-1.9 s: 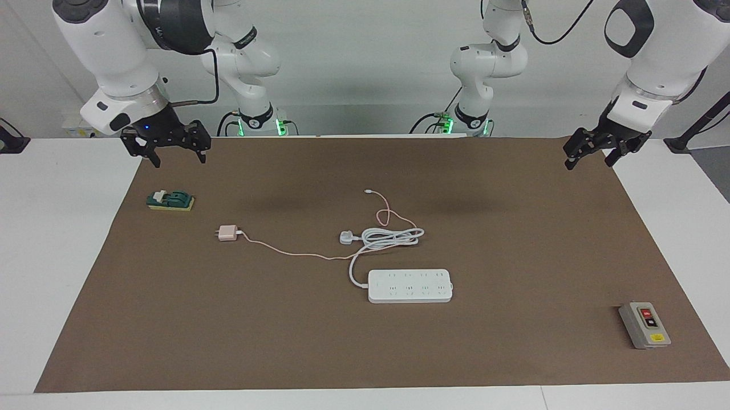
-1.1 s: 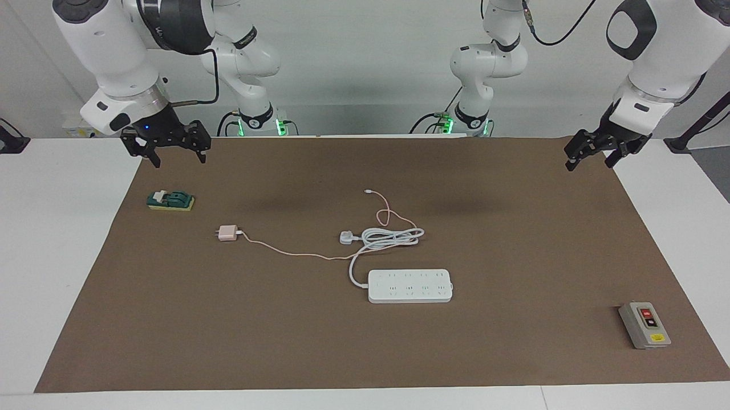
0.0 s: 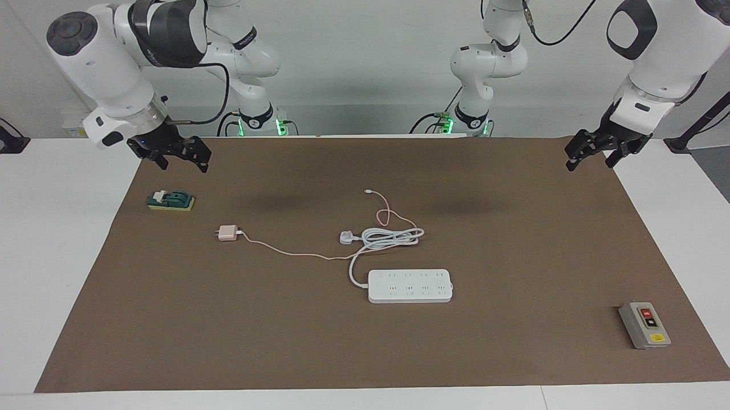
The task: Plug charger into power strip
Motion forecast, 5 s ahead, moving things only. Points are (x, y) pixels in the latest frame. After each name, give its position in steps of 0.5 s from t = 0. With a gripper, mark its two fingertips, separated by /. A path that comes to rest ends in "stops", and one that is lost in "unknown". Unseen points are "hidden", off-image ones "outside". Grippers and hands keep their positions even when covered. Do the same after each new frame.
pink charger with cable: (228, 232) (228, 232) (228, 232) (228, 232) (228, 232) (228, 232) (228, 232) (228, 232) (228, 232) (242, 235) (283, 223)
robot's left gripper: (572, 167)/(608, 164) (567, 165)/(604, 163) (551, 168)/(585, 171) (530, 182)/(560, 189) (525, 178)/(553, 186) (524, 176)/(551, 185) (518, 176)/(542, 186) (507, 174)/(527, 186) (513, 175)/(524, 188) (510, 178)/(518, 195) (509, 177)/(514, 196)
robot's right gripper: (168, 167)/(204, 171) (208, 196)/(225, 215) (221, 208)/(225, 233) (214, 214)/(214, 240) (222, 217)/(221, 242) (227, 222)/(226, 247) (231, 226)/(231, 245) (230, 226)/(230, 246) (230, 230)/(230, 242) (244, 232)/(245, 245) (285, 220)/(287, 235)

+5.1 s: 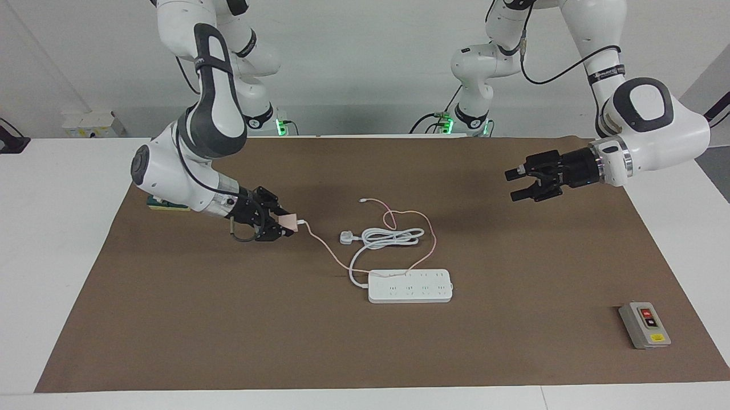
pink charger with cable: (287, 222) (337, 203) (387, 189) (414, 182) (420, 181) (421, 181) (421, 181) (422, 182) (435, 186) (468, 206) (498, 239)
robot's left gripper: (509, 177)/(513, 196) (495, 173)/(496, 196) (474, 171)/(471, 194) (455, 175)/(449, 194) (435, 170)/(431, 189) (426, 164)/(420, 184) (418, 164)/(414, 182) (416, 174)/(414, 181) (418, 174)/(417, 181) (463, 200)/(465, 208) (495, 234)/(502, 240)
robot's right gripper: (289, 218)/(291, 233) (334, 198)/(337, 215) (388, 186)/(391, 201) (413, 178)/(415, 193) (419, 177)/(421, 192) (419, 177)/(421, 192) (419, 177)/(421, 192) (419, 177)/(422, 192) (421, 176)/(423, 192) (407, 175)/(409, 205) (354, 182)/(356, 212)

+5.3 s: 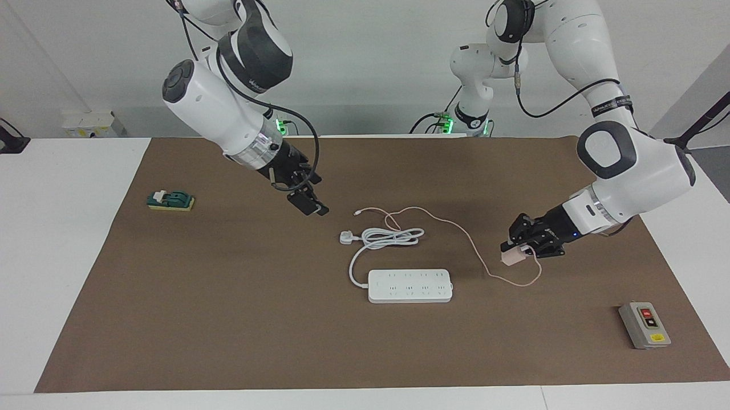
pink charger with cable: (513, 255) (491, 271) (459, 274) (448, 272) (442, 271) stops
robot's left gripper: (505, 249)/(513, 256) (487, 266)/(497, 275) (462, 271)/(469, 281) (448, 270)/(454, 280) (446, 269)/(451, 279) stops
robot's right gripper: (317, 183)/(323, 211) (259, 186)/(282, 204) (220, 195)/(256, 200) (178, 172)/(219, 171) (163, 147)/(205, 146) stops

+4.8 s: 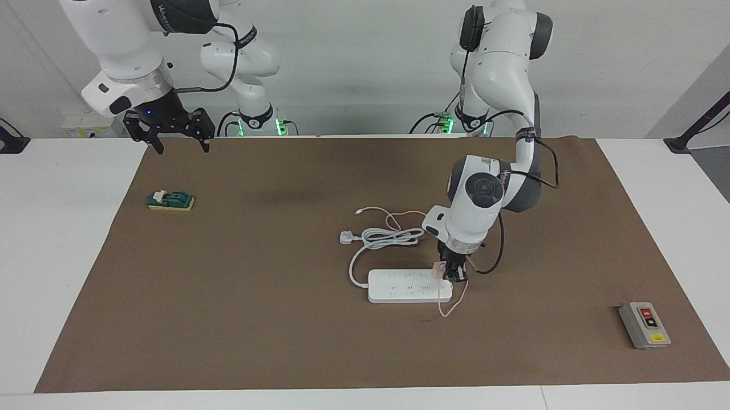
robot's left gripper: (443, 267)/(447, 277) (443, 268)/(447, 278) (443, 269)/(446, 279) (442, 269)/(445, 281) (451, 261)/(462, 291) (482, 222)/(505, 250) (522, 172)/(560, 187) (551, 173)/(586, 170) (560, 160)/(594, 155) (563, 145)/(597, 140) (568, 137)/(602, 133)

